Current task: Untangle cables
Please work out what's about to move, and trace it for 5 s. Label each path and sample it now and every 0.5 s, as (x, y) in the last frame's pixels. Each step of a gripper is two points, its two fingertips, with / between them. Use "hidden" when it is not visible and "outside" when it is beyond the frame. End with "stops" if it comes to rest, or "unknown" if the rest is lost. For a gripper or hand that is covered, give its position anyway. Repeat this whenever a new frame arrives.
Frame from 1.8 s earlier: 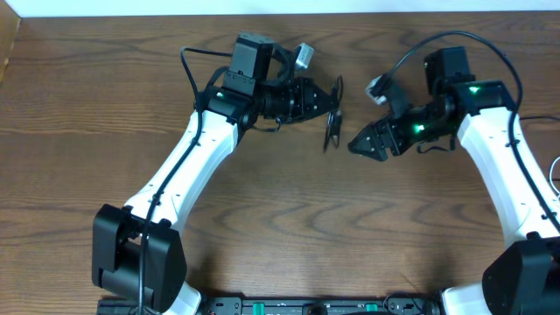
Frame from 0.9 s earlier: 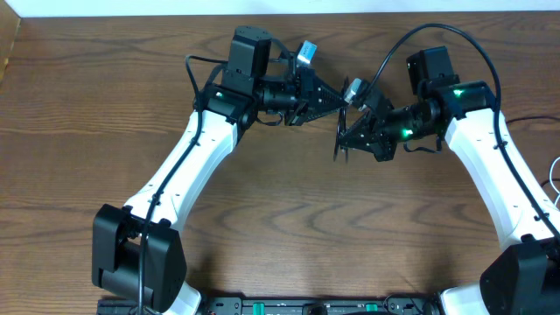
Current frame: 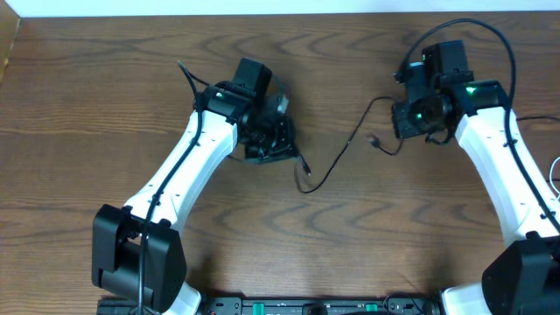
thin black cable: (352, 146) (365, 150) (351, 146) (348, 153) (346, 158) (346, 159) (350, 154) (380, 137) (450, 105) (526, 122) (551, 152)
robot's left gripper: (294, 154)/(295, 154) (298, 147)/(299, 146) (327, 131)/(328, 131) (333, 116)/(334, 115) (329, 117)/(330, 116) (333, 119)/(334, 118) (341, 109)/(342, 108) (309, 142)/(327, 130) (239, 163)/(263, 157) (235, 161)/(259, 156) (235, 161)/(259, 156)
robot's right gripper: (402, 121)/(402, 121) (433, 121)/(433, 121) (381, 134)/(381, 134) (333, 145)/(333, 145) (341, 148)/(346, 144) (329, 155)/(338, 146) (330, 149)/(332, 147) (362, 140)/(362, 140) (485, 44)/(485, 44) outside outside

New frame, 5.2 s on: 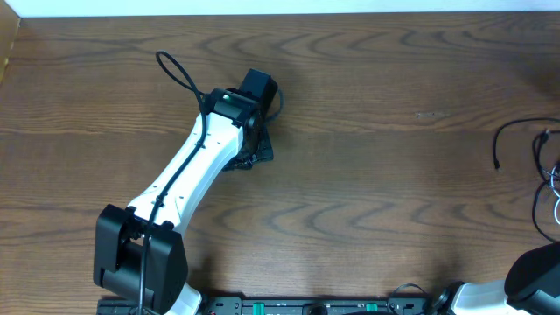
robot's left gripper: (235, 161)/(259, 156) (234, 158)/(259, 152) (193, 156)/(216, 146) (176, 175)/(202, 164) (197, 188)/(224, 182) (177, 194)/(219, 183) (159, 202)/(206, 189) stops
robot's right gripper: outside (490, 98)/(514, 112) (397, 102)/(428, 102) (390, 140)/(433, 137) (395, 167)/(438, 167) (408, 188)/(455, 187) (411, 188)/(459, 187) (411, 188)/(459, 187) (411, 197)/(458, 196) (413, 174)/(463, 169) (414, 170)/(464, 167)

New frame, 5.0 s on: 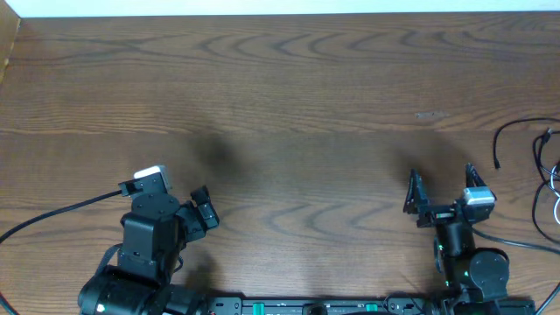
robot's left gripper: (158, 203)/(206, 189) (158, 203)/(206, 189) (158, 203)/(206, 190) (158, 203)/(206, 190) (158, 203)/(206, 190) (158, 203)/(206, 190) (158, 203)/(206, 190) (153, 204)/(199, 188) (141, 188)/(182, 172) (156, 169)/(206, 172) (174, 172)/(221, 182)

